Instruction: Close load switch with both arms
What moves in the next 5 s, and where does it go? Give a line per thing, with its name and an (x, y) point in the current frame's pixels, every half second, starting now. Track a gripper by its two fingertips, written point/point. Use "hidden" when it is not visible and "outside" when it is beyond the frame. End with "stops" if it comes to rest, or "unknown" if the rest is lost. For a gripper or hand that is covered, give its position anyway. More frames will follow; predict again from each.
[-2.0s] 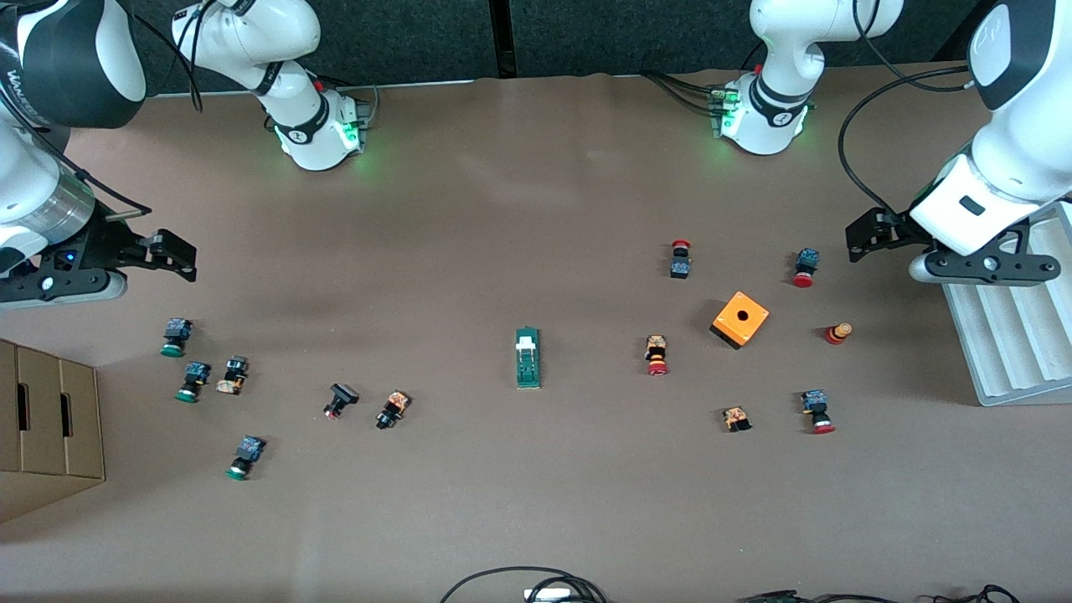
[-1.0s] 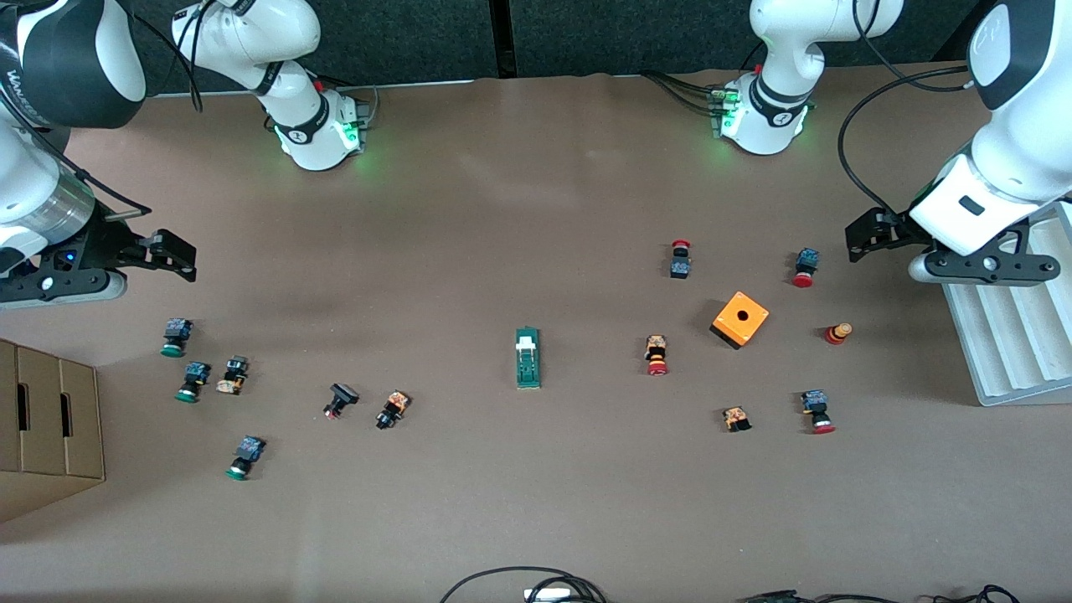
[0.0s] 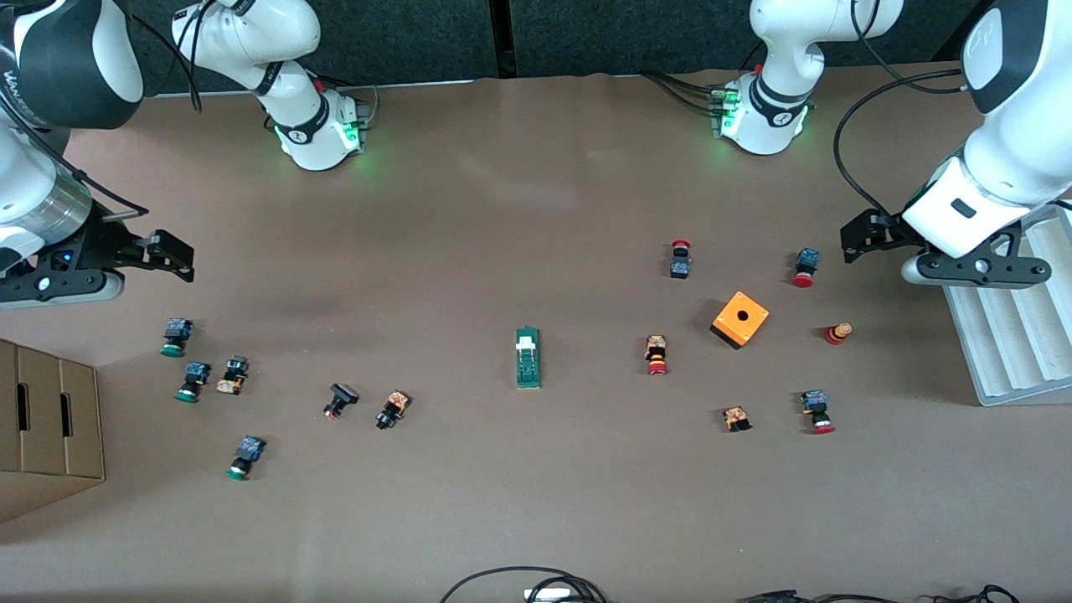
robot's left gripper: (849, 258)/(917, 261) (849, 258)/(917, 261) (843, 257)/(909, 261) (741, 246)/(805, 242) (662, 245)/(723, 235) (593, 251)/(651, 238) (551, 258)/(604, 243) (521, 281)/(572, 271) (505, 294)/(553, 285) (498, 306)/(544, 299) (502, 315)/(545, 310)
robot's right gripper: (125, 285)/(189, 278) (124, 285)/(187, 278) (124, 285)/(187, 278) (124, 285)/(188, 278) (125, 285)/(189, 278) (126, 285)/(189, 278) (126, 285)/(189, 278) (120, 285)/(184, 279) (123, 290)/(185, 286) (137, 297)/(198, 292) (166, 316)/(222, 313)

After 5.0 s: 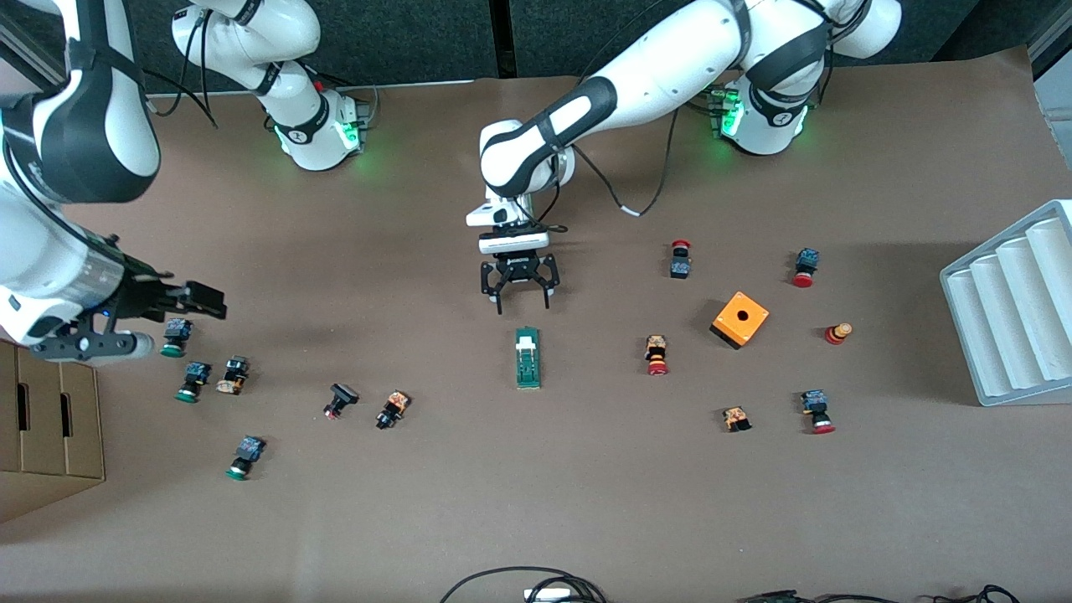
robot's left gripper: (502, 316)/(545, 310) (506, 334)/(548, 333) (505, 338)/(546, 338) (508, 342)/(545, 342) stops
robot's right gripper: (167, 316)/(223, 314) (248, 340)/(296, 353) (361, 354)/(393, 389) (463, 353)/(478, 397) (505, 348)/(511, 392) (516, 335)/(522, 375) (523, 330)/(529, 361) (526, 330)/(531, 356) (526, 335)/(530, 357) stops

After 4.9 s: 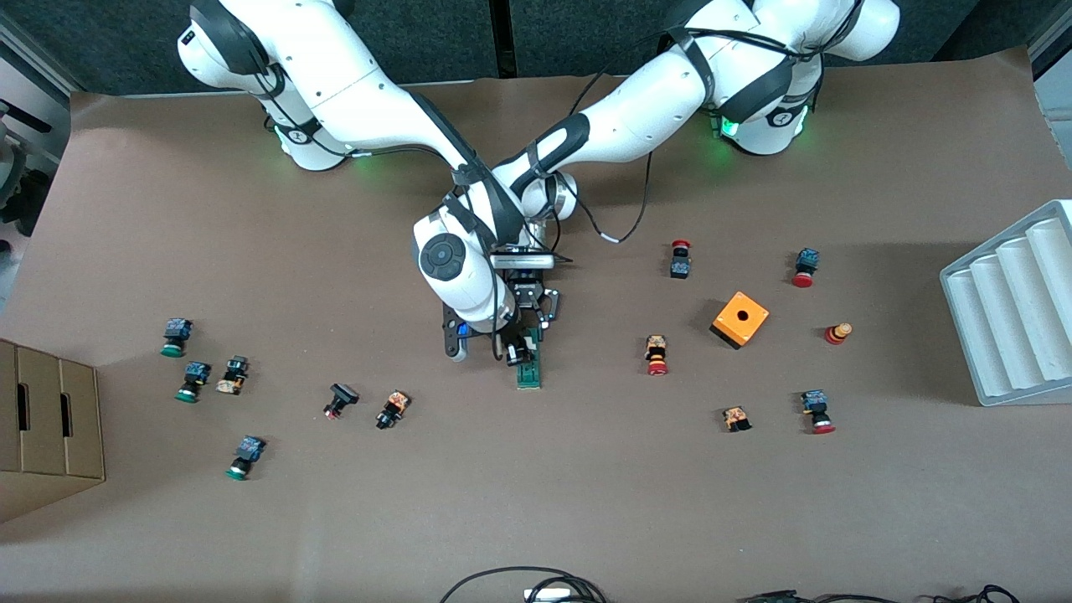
white load switch lever: (526, 343) (526, 345) (526, 350) (526, 355) (526, 363) (526, 372) (527, 378) stops
robot's right gripper: (526, 339)/(529, 360) (526, 342)/(528, 362) (524, 350)/(525, 366) (525, 354)/(526, 368) (525, 362)/(526, 374) (525, 370)/(526, 385) (523, 375)/(523, 390) (524, 377)/(525, 392) (521, 375)/(522, 393) (479, 346)/(488, 393) (372, 325)/(404, 362)

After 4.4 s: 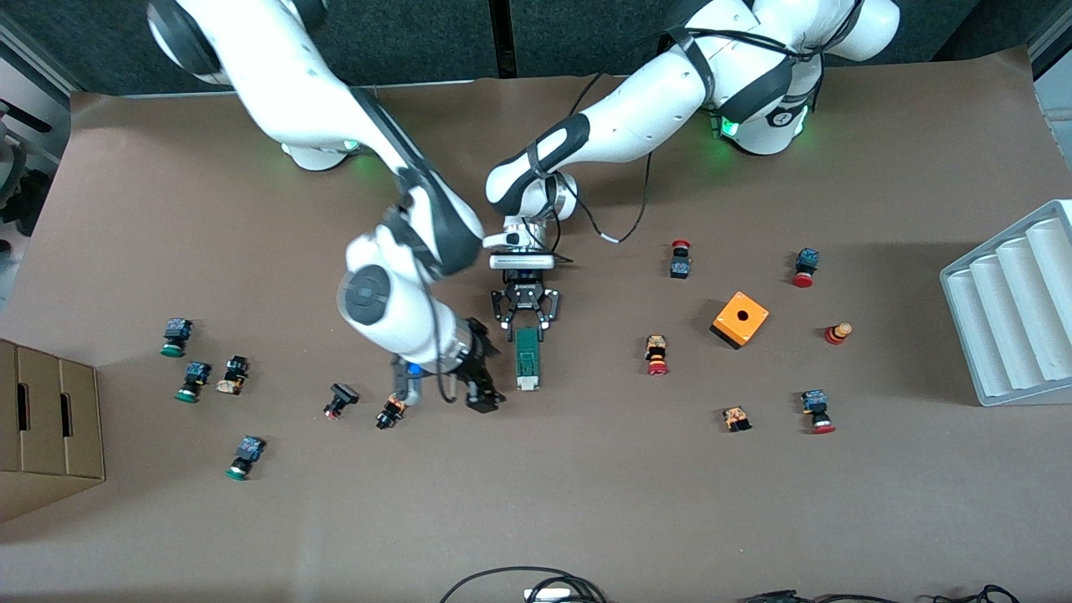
robot's left gripper: (510, 343)/(539, 343) (505, 342)/(543, 342) (505, 339)/(547, 335) (503, 329)/(544, 323) (502, 313)/(539, 313) (524, 302)/(562, 315) (571, 285)/(620, 307) (650, 280)/(715, 294) (730, 295)/(800, 308) (798, 286)/(869, 299) (836, 265)/(905, 274)
robot's right gripper: (494, 357)/(499, 398) (397, 327)/(425, 368) (239, 303)/(282, 327) (134, 295)/(184, 301) (105, 299)/(160, 302) (88, 300)/(144, 304) stops

